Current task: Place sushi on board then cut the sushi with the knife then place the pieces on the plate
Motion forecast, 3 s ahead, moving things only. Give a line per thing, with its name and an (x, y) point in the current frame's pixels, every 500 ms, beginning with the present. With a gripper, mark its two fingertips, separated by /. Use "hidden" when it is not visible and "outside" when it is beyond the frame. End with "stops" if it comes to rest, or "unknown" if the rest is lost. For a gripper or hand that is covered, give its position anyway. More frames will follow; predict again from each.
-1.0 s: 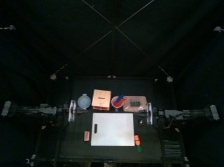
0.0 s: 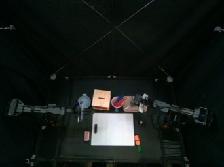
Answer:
dark green sushi roll: (135, 104) (135, 104) (135, 104) (135, 104) (135, 104) (133, 107) (131, 113)
right gripper: (131, 105)/(132, 101) (132, 106)/(133, 100) (133, 107)/(134, 100) (134, 107)/(134, 101) (135, 106)/(135, 101) (133, 109)/(133, 105) (129, 115)/(131, 111)

